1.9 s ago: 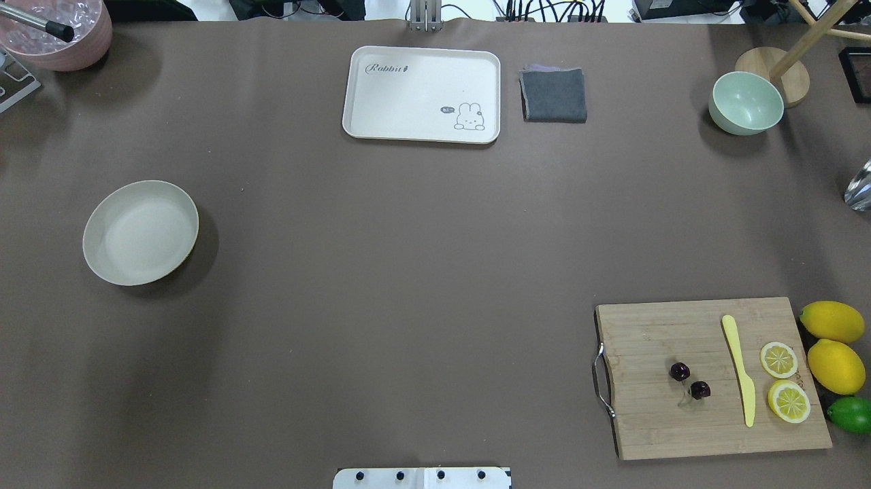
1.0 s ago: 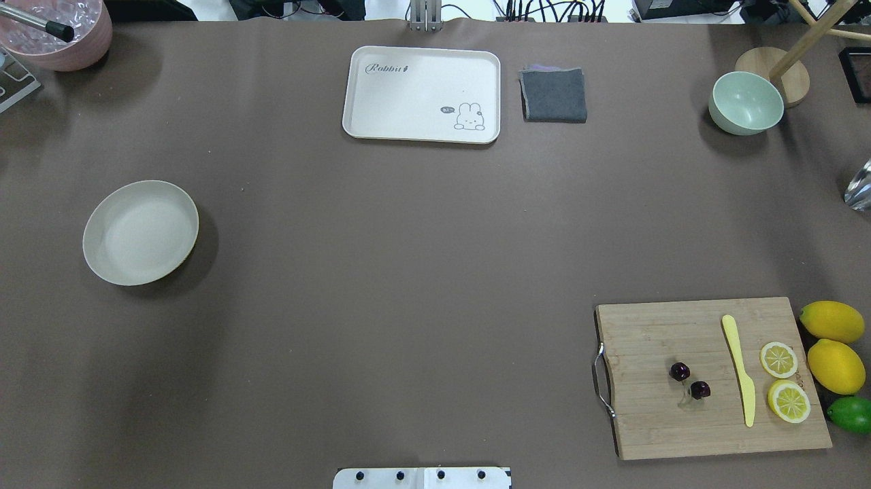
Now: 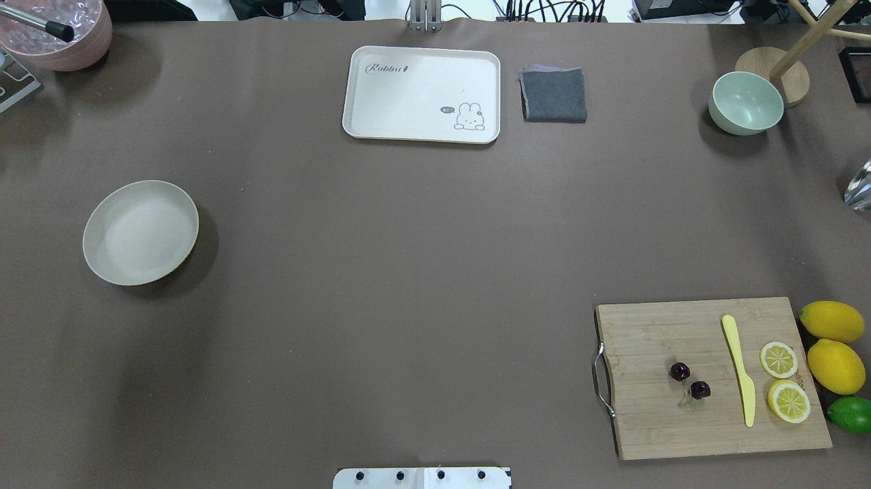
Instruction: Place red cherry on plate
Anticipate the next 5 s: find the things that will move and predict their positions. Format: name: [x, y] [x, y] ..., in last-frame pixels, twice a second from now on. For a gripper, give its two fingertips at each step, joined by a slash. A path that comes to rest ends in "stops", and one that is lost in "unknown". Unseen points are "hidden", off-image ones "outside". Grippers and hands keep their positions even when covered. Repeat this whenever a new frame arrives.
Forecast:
round cream plate: [140, 232] [140, 232] [140, 232] [140, 233] [143, 239] [167, 227] [249, 217] [354, 236] [428, 259] stops
robot's left gripper: outside outside outside/[15, 212] [69, 225]/[99, 229] [91, 232]/[103, 233] [106, 226]/[108, 226] [195, 217]/[196, 217] [327, 240]/[329, 240] [373, 266]/[375, 265] [360, 259]/[382, 254] [237, 200]/[290, 190]
robot's right gripper: outside outside [786, 191]/[837, 184] [775, 194]/[825, 188] [775, 194]/[825, 188] [775, 194]/[825, 188] [775, 195]/[825, 188] [775, 195]/[825, 189] [775, 196]/[825, 190] [769, 197]/[819, 192] [724, 221]/[775, 220]

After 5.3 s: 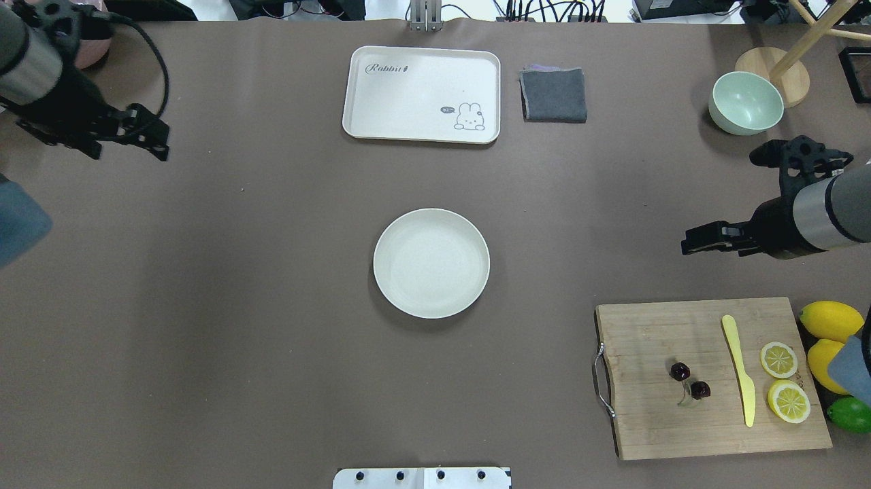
pair of dark red cherries: [690, 382] [690, 382] [690, 382] [690, 382] [690, 382] [690, 382] [690, 382] [690, 382] [689, 381] [681, 368] [627, 327]
robot's left gripper: [94, 152]/[157, 155] outside outside outside outside outside outside outside outside outside outside
robot's right gripper: [684, 249]/[736, 250] [653, 296]/[706, 298] [663, 348]/[719, 345] [659, 377]/[712, 364] [659, 373]/[706, 352] [662, 369]/[700, 352] [664, 369]/[700, 354] [664, 371]/[696, 358] [672, 368]/[684, 363] [669, 353]/[680, 349] [628, 311]/[640, 308]

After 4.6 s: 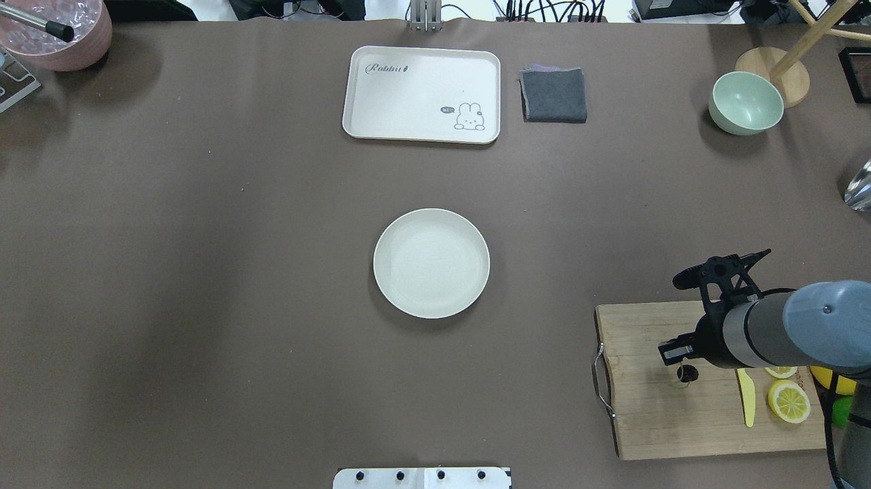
pair of dark red cherries: [679, 364] [614, 318] [545, 278] [470, 261] [433, 266] [427, 277] stops
robot's right gripper: [664, 347]/[676, 343] [614, 299]/[626, 297] [536, 260]/[549, 259] [462, 241]/[474, 242] [428, 248]/[440, 250] [419, 253]/[445, 256] [428, 219]/[481, 222] [547, 189]/[601, 182] [754, 176]/[809, 158] outside outside

